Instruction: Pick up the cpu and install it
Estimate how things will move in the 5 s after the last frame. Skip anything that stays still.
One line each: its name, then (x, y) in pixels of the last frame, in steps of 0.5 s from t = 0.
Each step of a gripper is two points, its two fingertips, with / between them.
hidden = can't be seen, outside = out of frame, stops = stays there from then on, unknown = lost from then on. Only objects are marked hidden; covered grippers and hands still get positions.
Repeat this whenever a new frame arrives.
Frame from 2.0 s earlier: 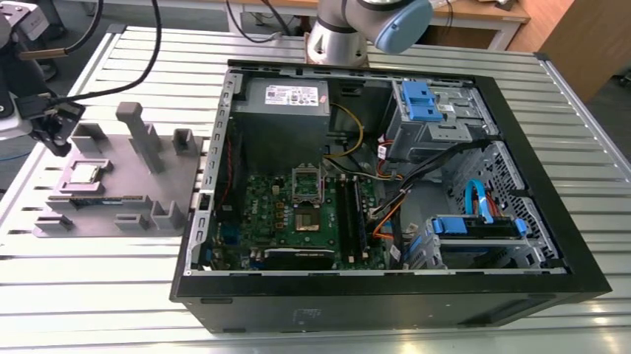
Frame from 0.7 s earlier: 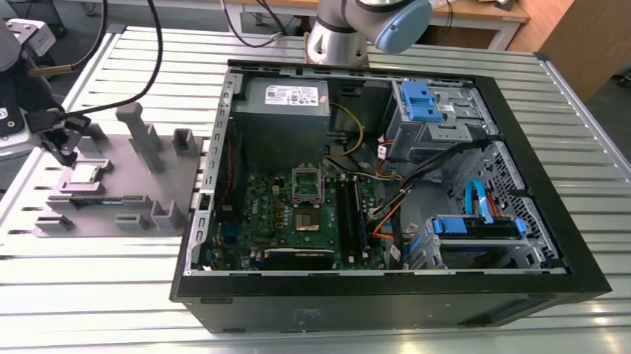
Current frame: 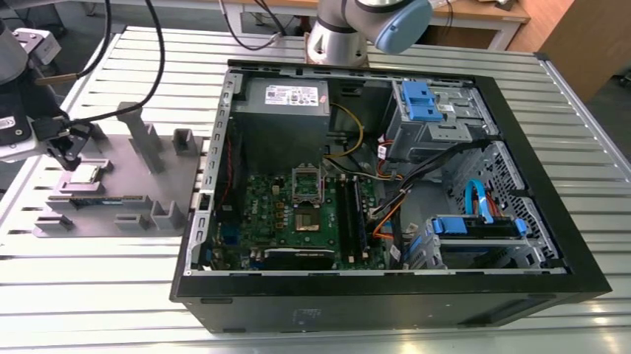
gripper: (77, 172)/(77, 172) (79, 174)/(79, 174) (79, 175)/(79, 175) (80, 175)/(80, 175) (82, 177)/(82, 177) (84, 178)/(84, 178) (85, 178)/(85, 178) (86, 177)/(86, 177) (86, 177)/(86, 177) (87, 177)/(85, 177) (92, 177)/(79, 177)

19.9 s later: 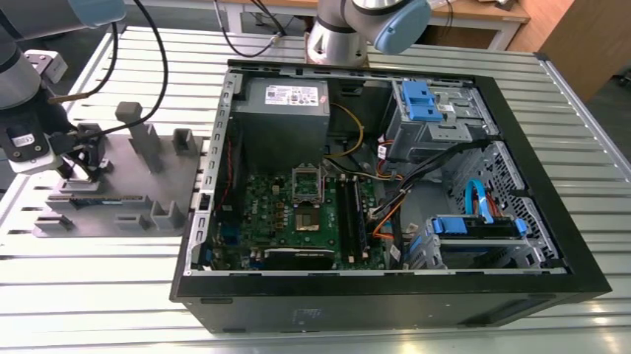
silver square CPU: (80, 172) (78, 170) (76, 168) (75, 167) (74, 165) (73, 164) (71, 161) (65, 154) (56, 145) (47, 134) (37, 122)
gripper: (98, 181)/(74, 181) (97, 180)/(73, 179) (95, 177)/(70, 176) (93, 175)/(68, 174) (93, 175)/(68, 174) (93, 175)/(68, 175) (90, 171)/(65, 171) (85, 164)/(59, 164) (78, 156)/(51, 156) (70, 146)/(42, 146) (61, 135)/(32, 135)

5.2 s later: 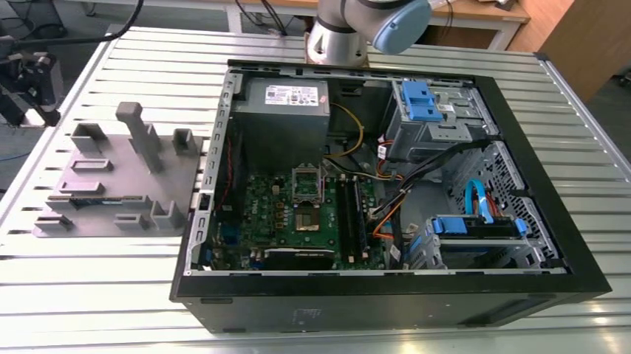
silver square CPU: (34, 118) (24, 107) (14, 95) (3, 82) (4, 81) (11, 81) (25, 81) (41, 82) (57, 82) (75, 83) (90, 85)
gripper: (57, 130)/(28, 130) (47, 118)/(16, 118) (37, 105)/(4, 105) (27, 92)/outside (26, 92)/outside (31, 92)/outside (44, 92)/(11, 92) (60, 92)/(27, 92) (78, 93)/(45, 92) (97, 93)/(64, 93) (115, 94)/(83, 93)

